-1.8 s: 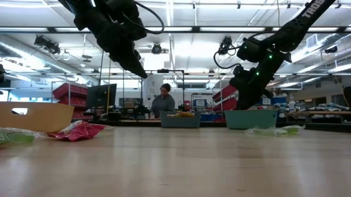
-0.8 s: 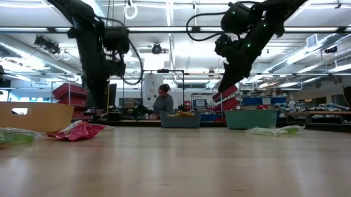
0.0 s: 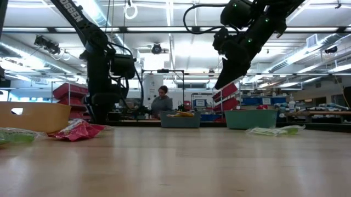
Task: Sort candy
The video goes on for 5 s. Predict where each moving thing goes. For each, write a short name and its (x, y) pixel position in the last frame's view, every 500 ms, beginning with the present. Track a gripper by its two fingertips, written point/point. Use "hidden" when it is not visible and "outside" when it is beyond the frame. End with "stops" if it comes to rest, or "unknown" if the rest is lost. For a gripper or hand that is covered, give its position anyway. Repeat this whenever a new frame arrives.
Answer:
red Skittles packet 1: (97, 126) (100, 125) (160, 100) (168, 72) (177, 45) (184, 23) (188, 25) (201, 53) (225, 84) (241, 105) (246, 108)
robot's left gripper: (97, 130)/(100, 132) (113, 128)/(113, 128) (167, 93)/(167, 93) (189, 20)/(189, 20) (187, 8)/(187, 8) (191, 10)/(191, 10) (196, 13)/(194, 11) (194, 18)/(191, 12) (185, 37)/(184, 35) (186, 39)/(185, 39) (183, 45)/(182, 45)
robot's right gripper: (216, 88)/(216, 88) (218, 89)/(218, 89) (225, 67)/(225, 67) (214, 57)/(214, 59) (202, 18)/(199, 27) (191, 24)/(189, 28) (193, 27)/(193, 28) (206, 50)/(206, 50) (234, 87)/(234, 87) (249, 104)/(249, 104) (239, 96)/(248, 96)

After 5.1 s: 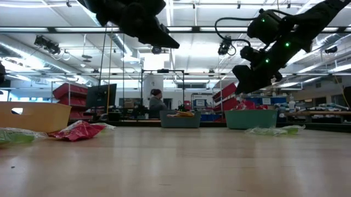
red Skittles packet 2: (77, 131) (77, 131) (77, 131) (77, 131) (77, 131) (77, 131) (90, 121) (151, 76) (178, 65) (191, 67) (205, 69)
robot's left gripper: (178, 46)/(177, 45) (159, 58)/(159, 58) (138, 84)/(138, 84) (88, 90)/(85, 88) (88, 107)/(78, 101) (86, 122)/(76, 117) (86, 123)/(84, 122) (157, 67)/(157, 67) (174, 63)/(174, 63) (177, 53)/(177, 53) (177, 51)/(178, 50)
robot's right gripper: (236, 94)/(246, 93) (244, 104)/(244, 104) (247, 108)/(247, 108) (230, 73)/(233, 75) (227, 70)/(232, 73) (227, 70)/(232, 73) (227, 69)/(232, 73) (222, 46)/(222, 52) (191, 45)/(195, 50) (186, 52)/(191, 56) (192, 53)/(192, 53)

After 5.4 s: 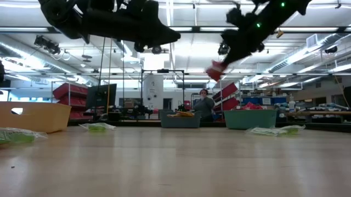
red Skittles packet 2: (216, 71) (240, 95) (252, 104) (257, 108) stops
red Skittles packet 3: hidden hidden hidden hidden hidden hidden hidden hidden hidden (65, 91) (172, 49)
green candy in clear wrapper 1: (15, 136) (15, 136) (15, 136) (15, 136) (15, 136) (15, 136) (16, 135) (18, 135) (32, 134) (52, 134) (52, 134)
robot's left gripper: (177, 38)/(180, 36) (182, 35)/(182, 35) (182, 44)/(182, 44) (175, 59)/(175, 59) (116, 82)/(116, 82) (4, 91)/outside outside outside outside (55, 82)/(54, 81) (162, 50)/(162, 50)
robot's right gripper: (222, 64)/(222, 64) (245, 89)/(245, 89) (259, 103)/(259, 103) (256, 100)/(257, 96) (231, 89)/(231, 89) (219, 73)/(219, 73) (219, 73)/(219, 73) (220, 73)/(220, 73) (219, 73)/(219, 73) (219, 67)/(219, 67) (206, 48)/(207, 52)

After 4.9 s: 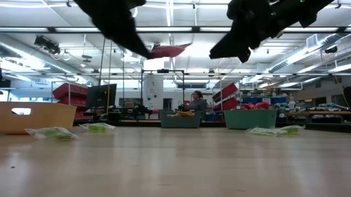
red Skittles packet 3: (169, 51) (185, 41) (189, 41) (193, 40) (206, 59) (222, 83) (237, 106) (240, 110) (239, 110) (236, 109) (232, 109)
teal green bin: (250, 119) (250, 119) (250, 119) (250, 119) (250, 119) (250, 119) (250, 119) (250, 119) (250, 119) (247, 119) (241, 119)
robot's left gripper: (150, 56)/(150, 56) (170, 49)/(170, 49) (174, 40)/(174, 40) (171, 43)/(173, 43) (166, 52)/(168, 52) (161, 45)/(161, 45) (159, 47)/(159, 47) (157, 54)/(157, 54) (155, 62)/(155, 62) stops
robot's right gripper: (211, 54)/(211, 57) (198, 25)/(199, 34) (197, 24)/(198, 31) (198, 31)/(198, 31) (224, 56)/(224, 56) (240, 88)/(240, 88) (248, 111)/(248, 111) (241, 97)/(248, 98) (269, 103)/(269, 103) (278, 112)/(278, 112) (254, 101)/(254, 101)

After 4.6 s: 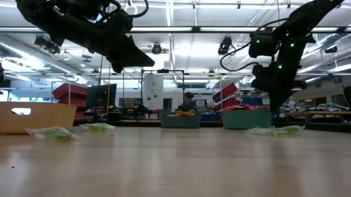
red Skittles packet 2: (256, 111) (250, 111) (254, 111) (256, 112) (258, 113) (257, 113) (252, 112) (245, 113) (241, 113) (241, 113) (236, 113)
red Skittles packet 3: (236, 109) (231, 109) (236, 112) (239, 113) (241, 114) (240, 114) (236, 113) (231, 113) (227, 113) (227, 113) (222, 113)
teal green bin: (246, 119) (240, 119) (244, 119) (247, 119) (249, 119) (248, 119) (243, 119) (236, 119) (232, 119) (232, 119) (227, 119)
robot's left gripper: (154, 64)/(154, 64) (154, 64)/(154, 64) (154, 64)/(154, 64) (154, 64)/(154, 64) (153, 65)/(153, 65) (153, 66)/(153, 66) (153, 67)/(153, 67) (152, 68)/(152, 68) (151, 71)/(151, 71) (152, 73)/(152, 73) (145, 85)/(145, 85)
robot's right gripper: (273, 112)/(273, 112) (241, 95)/(242, 95) (227, 110)/(227, 110) (238, 114)/(238, 114) (238, 106)/(238, 106) (260, 113)/(260, 113) (251, 103)/(251, 103) (266, 115)/(266, 115) (247, 109)/(247, 109) (252, 106)/(252, 106) (251, 116)/(251, 116)

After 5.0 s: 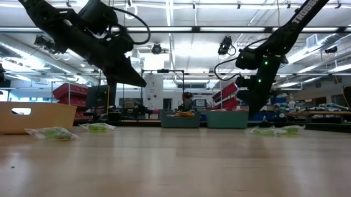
yellow bin: (33, 118) (33, 118) (33, 118) (33, 118) (33, 118) (33, 118) (33, 118) (64, 118) (96, 118) stops
green candy in clear wrapper 2: (95, 127) (95, 127) (95, 127) (96, 127) (93, 122) (74, 98) hidden hidden hidden (116, 108) hidden
green candy in clear wrapper 3: (101, 127) (101, 127) (101, 127) (101, 127) (101, 127) (101, 127) (101, 127) (113, 127) (132, 127) stops
robot's left gripper: (145, 85)/(145, 85) (132, 93)/(132, 93) (106, 106)/(104, 105) (105, 126)/(102, 129) (112, 123)/(112, 124) (103, 93)/(103, 93) (49, 104)/(49, 104) (91, 116)/(91, 116) (120, 116)/(121, 116) (126, 93)/(126, 94) (140, 105)/(137, 107)
robot's right gripper: (251, 116)/(251, 116) (244, 106)/(244, 106) (239, 76)/(239, 76) (235, 73)/(235, 73) (233, 72)/(234, 72) (232, 71)/(232, 71) (230, 69)/(230, 69) (227, 66)/(227, 66) (227, 66)/(227, 66) (223, 63)/(226, 65) (209, 68)/(212, 71)

